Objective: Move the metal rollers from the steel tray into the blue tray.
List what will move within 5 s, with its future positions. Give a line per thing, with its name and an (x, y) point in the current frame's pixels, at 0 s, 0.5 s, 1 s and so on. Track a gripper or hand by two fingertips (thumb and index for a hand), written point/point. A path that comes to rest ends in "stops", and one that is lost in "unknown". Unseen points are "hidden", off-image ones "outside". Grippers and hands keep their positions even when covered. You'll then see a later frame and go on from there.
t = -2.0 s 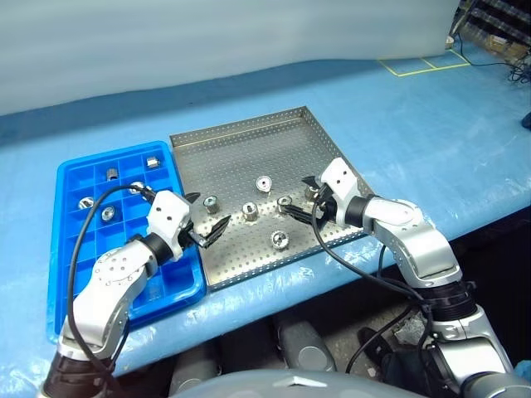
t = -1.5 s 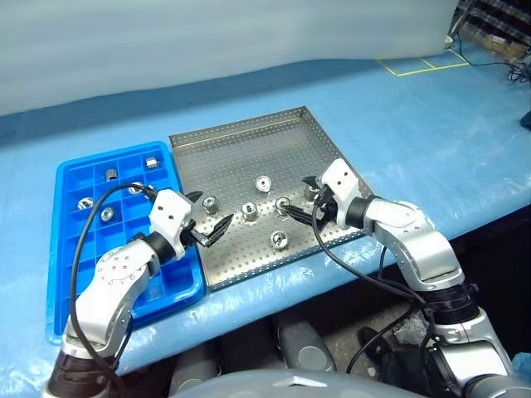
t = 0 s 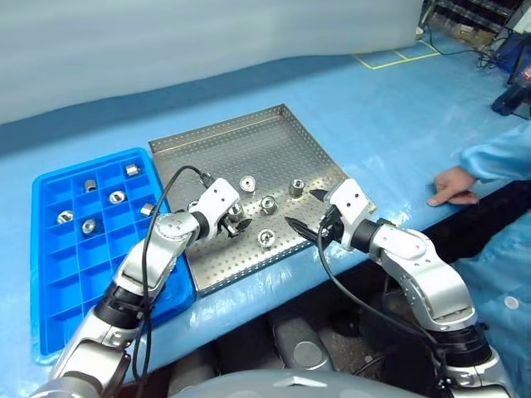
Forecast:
metal roller: (235, 212) (238, 221) (227, 199) (135, 197) (114, 210) hidden (102, 232) (89, 242) (75, 252) (72, 256) (71, 257)
metal roller: (195, 208) (189, 211) hidden (222, 202) (242, 200) (244, 200) (229, 202) (214, 204) (202, 206) (199, 201) (201, 178)
metal roller: (266, 239) (261, 235) (262, 235) hidden (308, 246) (305, 246) hidden hidden (273, 236) stops
metal roller: (268, 205) (261, 203) (262, 203) hidden (317, 212) hidden hidden hidden (275, 205) stops
metal roller: (247, 185) (240, 185) (241, 185) (276, 186) (297, 188) (299, 188) (283, 185) (269, 185) (257, 184) stops
metal roller: (296, 187) (288, 186) (290, 186) (325, 194) (346, 202) (347, 202) (333, 196) (318, 192) (307, 189) stops
left gripper: (229, 201)/(252, 219) (235, 216)/(250, 223) (230, 192)/(245, 200) (126, 192)/(152, 193) (105, 204)/(128, 203) (105, 193)/(133, 184) (191, 179)/(215, 186) (208, 187)/(226, 199) (203, 198)/(216, 208) (202, 194)/(215, 203) (210, 171)/(222, 182)
right gripper: (309, 191)/(285, 217) (313, 191)/(287, 216) (300, 190)/(279, 218) (256, 203)/(241, 238) (253, 204)/(239, 238) (258, 201)/(244, 234) (270, 199)/(252, 231) (270, 200)/(251, 230) (269, 200)/(249, 230) (269, 200)/(247, 230) (263, 198)/(242, 229)
hand on the right: (429, 203)/(436, 189) (390, 169)/(411, 177) (402, 171)/(413, 179) (446, 187)/(454, 201) (475, 205)/(479, 222) (477, 206)/(480, 225) (456, 191)/(460, 209) (437, 179)/(441, 196) (422, 171)/(427, 187) (417, 167)/(422, 185) (418, 168)/(423, 185)

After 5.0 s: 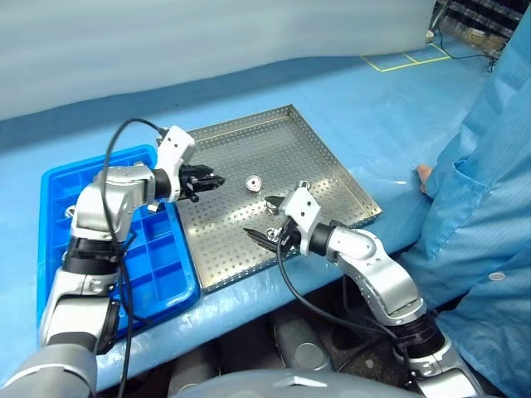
metal roller: (71, 257) hidden hidden (129, 216) (122, 221) (99, 237) (59, 271) (50, 280) (49, 280) (53, 277) hidden
metal roller: (204, 176) (177, 206) (165, 232) (153, 258) (151, 272) hidden (96, 318) (96, 322) (96, 325) (97, 324) (118, 302)
metal roller: (273, 236) (280, 239) (293, 242) (305, 245) (304, 245) (289, 239) (260, 235) (252, 234) (246, 231) (236, 203) (169, 214)
metal roller: (274, 205) hidden hidden hidden hidden (294, 208) (263, 204) (256, 201) (257, 201) (260, 201) (285, 206)
metal roller: (254, 184) (265, 185) (282, 186) (298, 188) hidden (276, 186) (240, 185) (231, 186) (231, 186) (235, 185) (261, 186)
metal roller: (304, 188) (315, 191) (331, 197) (347, 202) (348, 202) hidden (281, 185) (279, 185) (279, 185) (283, 186) hidden
left gripper: (212, 169)/(225, 180) (178, 191)/(197, 200) (149, 208)/(178, 214) (119, 225)/(159, 228) (152, 205)/(189, 210) (235, 192)/(263, 208) (247, 203)/(272, 222) (250, 214)/(270, 230) (249, 220)/(265, 231) (242, 193)/(256, 199) (172, 200)/(191, 209)
right gripper: (265, 198)/(243, 229) (256, 195)/(237, 228) (256, 195)/(239, 229) (256, 195)/(241, 230) (270, 189)/(253, 222) (306, 183)/(283, 214) (319, 192)/(293, 219) (321, 192)/(295, 220) (318, 191)/(292, 219) (301, 189)/(277, 218) (276, 194)/(257, 225)
hand on the right: (417, 167)/(422, 185) (432, 177)/(436, 196) (454, 192)/(457, 211) (476, 207)/(478, 226) (475, 204)/(476, 225) (447, 186)/(450, 204) (398, 159)/(404, 177) (386, 153)/(393, 170) (387, 153)/(393, 171) (392, 155)/(398, 173) (429, 174)/(432, 194)

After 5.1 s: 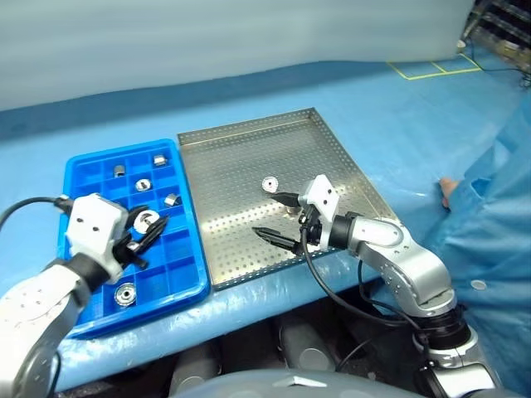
metal roller: hidden (126, 219) hidden hidden (107, 233) (87, 248) (67, 263) (72, 258) (79, 252) (87, 246) hidden
metal roller: (125, 294) (152, 271) (152, 271) (152, 272) (138, 285) (122, 298) (107, 312) hidden hidden (130, 290) (151, 273)
metal roller: (146, 221) (107, 266) hidden hidden hidden hidden (69, 334) (72, 329) (73, 327) hidden hidden
metal roller: (293, 208) (323, 211) hidden hidden hidden hidden (274, 201) (279, 201) (272, 199) (242, 203) (211, 211)
metal roller: (270, 186) hidden hidden (300, 188) (283, 184) (266, 180) (248, 176) (234, 184) (231, 201) (252, 198) (275, 200)
metal roller: hidden (351, 204) (352, 204) (350, 204) hidden hidden hidden hidden hidden (325, 196) (351, 206)
left gripper: (148, 206)/(168, 216) (107, 251)/(131, 258) (136, 228)/(161, 236) (178, 196)/(207, 207) (205, 192)/(231, 203) (210, 196)/(235, 208) (214, 201)/(238, 212) (206, 194)/(231, 206) (187, 192)/(214, 204) (143, 207)/(176, 216) (102, 233)/(141, 237)
right gripper: (269, 196)/(252, 228) (260, 198)/(244, 231) (266, 196)/(249, 228) (273, 192)/(255, 225) (280, 192)/(260, 217) (280, 189)/(259, 208) (280, 187)/(259, 198) (281, 193)/(266, 201) (269, 191)/(257, 202) (236, 193)/(226, 210) (205, 201)/(198, 222)
hand on the right: (441, 181)/(444, 201) (482, 209)/(485, 231) (465, 205)/(463, 214) (441, 197)/(435, 191) (359, 163)/(348, 155) (305, 165)/(292, 159) (251, 167)/(236, 164) (223, 178)/(213, 175) (182, 168)/(175, 164) (157, 173)/(152, 168) (149, 203)/(139, 198)

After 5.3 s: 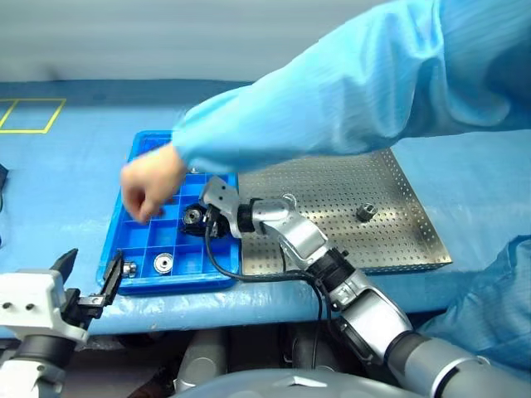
metal roller: hidden (142, 210) (144, 209) (125, 219) (95, 239) (80, 250) (79, 252) (78, 253) hidden hidden (116, 225)
metal roller: (163, 263) (161, 266) (292, 173) (349, 197) hidden (309, 237) hidden hidden hidden hidden (346, 245)
metal roller: (125, 269) (124, 270) hidden hidden (79, 317) (77, 320) (77, 322) (77, 322) (92, 304) (107, 290) hidden
metal roller: (192, 216) hidden (192, 207) hidden hidden (139, 231) (139, 231) hidden (159, 220) (170, 215) hidden
metal roller: (289, 201) hidden hidden (257, 201) (243, 199) (232, 199) (231, 200) (222, 186) (155, 209) (133, 231) (138, 245)
metal roller: (366, 212) (367, 214) (368, 214) (353, 205) hidden (306, 190) (306, 190) (307, 190) (324, 195) (339, 200) hidden
left gripper: (77, 249)/(120, 250) (89, 245)/(132, 246) (113, 228)/(153, 233) (164, 201)/(195, 211) (203, 187)/(228, 199) (220, 189)/(239, 202) (229, 193)/(243, 202) (225, 178)/(242, 184) (151, 198)/(175, 208) (126, 222)/(151, 230) (184, 202)/(210, 215)
right gripper: (187, 206)/(181, 229) (185, 194)/(176, 215) (210, 177)/(197, 201) (262, 180)/(244, 202) (291, 190)/(271, 208) (293, 192)/(272, 209) (291, 193)/(270, 210) (283, 200)/(264, 221) (261, 210)/(246, 235) (256, 208)/(243, 233) (293, 189)/(272, 208)
hand on the right: (144, 221)/(131, 216) (161, 265)/(150, 257) (290, 171)/(280, 165) (368, 186)/(355, 175) (410, 214)/(397, 203) (428, 201)/(417, 193) (426, 199)/(415, 191) (426, 199)/(414, 191) (447, 212)/(434, 201) (465, 227)/(451, 213) (467, 229)/(454, 216)

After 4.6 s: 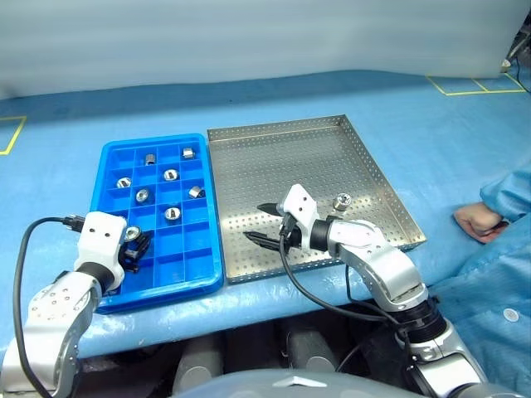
metal roller: hidden (116, 225) (97, 238) (89, 243) (90, 243) hidden (119, 222) (118, 224) (112, 227) (95, 239) (97, 238)
metal roller: hidden (346, 245) (335, 235) (326, 235) (329, 237) (344, 243) (350, 246) (348, 247) (344, 245) (338, 234) (340, 230)
metal roller: (109, 288) hidden (91, 304) (85, 312) (89, 308) (102, 293) (107, 286) (107, 287) hidden (90, 307) (91, 304)
metal roller: (173, 214) hidden (155, 222) (148, 226) (153, 224) (168, 216) (175, 213) (174, 214) hidden (154, 223) (156, 222)
metal roller: (131, 235) (139, 248) (122, 262) (115, 268) (119, 265) (136, 254) (141, 247) (143, 244) hidden (124, 259) (125, 257)
metal roller: (342, 201) hidden (324, 196) (315, 190) (289, 194) (199, 226) (187, 253) (199, 264) (197, 264) (187, 271) (189, 270)
left gripper: (124, 226)/(149, 234) (199, 197)/(225, 210) (239, 207)/(263, 224) (233, 206)/(257, 222) (196, 211)/(222, 223) (111, 222)/(144, 223) (99, 220)/(132, 221) (125, 214)/(157, 217) (199, 193)/(225, 208) (224, 201)/(249, 216) (223, 206)/(248, 219)
right gripper: (256, 206)/(243, 232) (302, 184)/(280, 202) (326, 187)/(314, 205) (317, 181)/(306, 194) (287, 183)/(275, 195) (198, 215)/(186, 237) (186, 236)/(174, 259) (213, 217)/(198, 242) (310, 198)/(291, 216) (335, 217)/(324, 231) (338, 217)/(328, 233)
hand on the right: (469, 230)/(455, 216) (467, 229)/(454, 216) (445, 211)/(432, 200) (436, 205)/(423, 193) (443, 209)/(429, 197) (463, 224)/(449, 209) (471, 232)/(457, 217) (470, 233)/(457, 219) (476, 240)/(467, 231) outside outside

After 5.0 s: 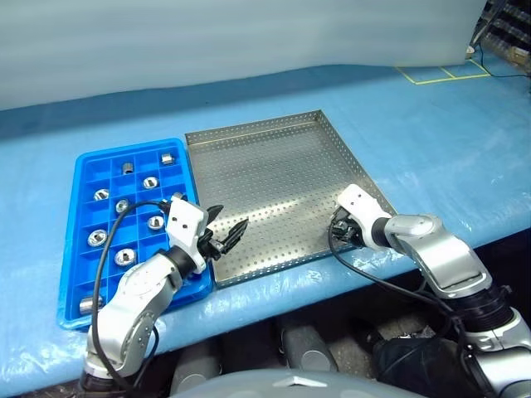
metal roller: (97, 238) (93, 240) hidden (120, 221) (120, 221) hidden hidden (103, 233) (86, 245) (91, 242) (95, 239)
metal roller: (340, 230) (289, 223) (208, 235) (180, 264) (173, 271) (170, 273) (169, 274) (168, 274) hidden hidden (155, 283)
metal roller: (91, 304) (92, 304) (101, 292) (108, 284) (109, 284) (106, 288) hidden hidden (82, 314) (85, 311) hidden
metal roller: (156, 222) (156, 222) (168, 217) (176, 213) (176, 213) (172, 215) (170, 216) hidden (147, 227) (149, 226) hidden
metal roller: (125, 257) (126, 257) (136, 249) (145, 243) (145, 243) (141, 246) (139, 247) hidden (115, 265) (119, 262) hidden
metal roller: (189, 270) (188, 268) (194, 266) hidden (203, 260) (199, 262) (214, 206) (286, 198) (271, 195) (272, 195) (270, 186)
left gripper: (223, 206)/(248, 219) (165, 196)/(195, 202) (98, 194)/(133, 192) (93, 201)/(129, 201) (99, 201)/(134, 201) (117, 203)/(151, 204) (137, 199)/(168, 204) (196, 197)/(222, 209) (230, 200)/(252, 216) (213, 203)/(237, 216) (190, 201)/(217, 211)
right gripper: (338, 217)/(328, 233) (286, 209)/(276, 225) (204, 222)/(194, 243) (181, 243)/(168, 271) (184, 232)/(163, 269) (252, 221)/(231, 245) (287, 211)/(266, 226) (300, 192)/(278, 208) (292, 187)/(270, 201) (273, 184)/(253, 197) (268, 177)/(252, 187)
hand on the right: outside outside (319, 169)/(311, 173) (202, 168)/(198, 171) (204, 179)/(200, 183) (201, 244)/(191, 238) (210, 201)/(207, 196) (344, 200)/(337, 199) (443, 214)/(437, 215) outside outside

